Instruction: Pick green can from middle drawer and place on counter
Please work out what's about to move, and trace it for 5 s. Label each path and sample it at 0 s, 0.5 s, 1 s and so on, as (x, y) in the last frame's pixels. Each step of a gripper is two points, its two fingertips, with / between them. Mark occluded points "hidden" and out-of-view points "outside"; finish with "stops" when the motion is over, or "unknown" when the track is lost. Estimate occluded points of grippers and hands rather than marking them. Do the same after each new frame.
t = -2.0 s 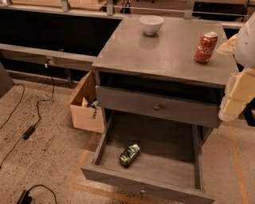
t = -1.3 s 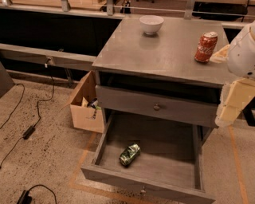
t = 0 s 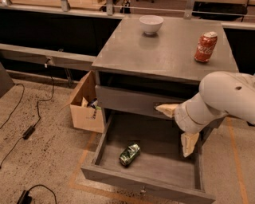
green can: (130, 155) (130, 155) (130, 155) (130, 155) (130, 155) (130, 155) (130, 155) (130, 156) (131, 157) (132, 158) (135, 153)
robot gripper: (155, 108)/(186, 156) (151, 112)/(182, 156) (141, 118)/(174, 157) (131, 126)/(164, 158) (125, 136)/(155, 164) (123, 139)/(151, 166) (120, 141)/(146, 167) (124, 147)/(140, 165) (126, 150)/(138, 164) (128, 150)/(139, 164) (132, 145)/(142, 160)

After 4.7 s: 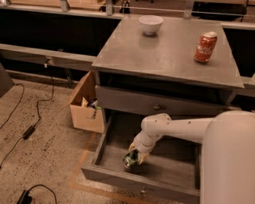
green can: (133, 158) (137, 151) (141, 144) (150, 128) (160, 113) (160, 107) (159, 89) (160, 71) (164, 63) (164, 58) (165, 53)
robot gripper: (129, 151)/(139, 164) (133, 143)/(143, 158) (138, 135)/(148, 152) (145, 119)/(156, 137) (153, 102)/(165, 122) (153, 96)/(164, 118) (155, 77)/(163, 101) (159, 58)/(161, 83) (163, 50)/(161, 76) (165, 48)/(160, 69) (168, 45)/(160, 62)

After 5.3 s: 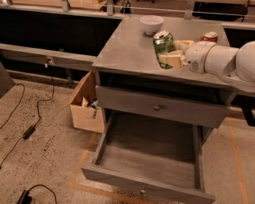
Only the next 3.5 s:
green can: (165, 49) (165, 49) (166, 50) (168, 52) (170, 53) (170, 54) stops
robot gripper: (169, 43)/(159, 57) (170, 44)/(159, 56) (171, 45)/(159, 56) (174, 48)/(160, 57) (177, 51)/(162, 57) (182, 49)/(159, 58) (195, 41)/(150, 61) (203, 38)/(157, 63)

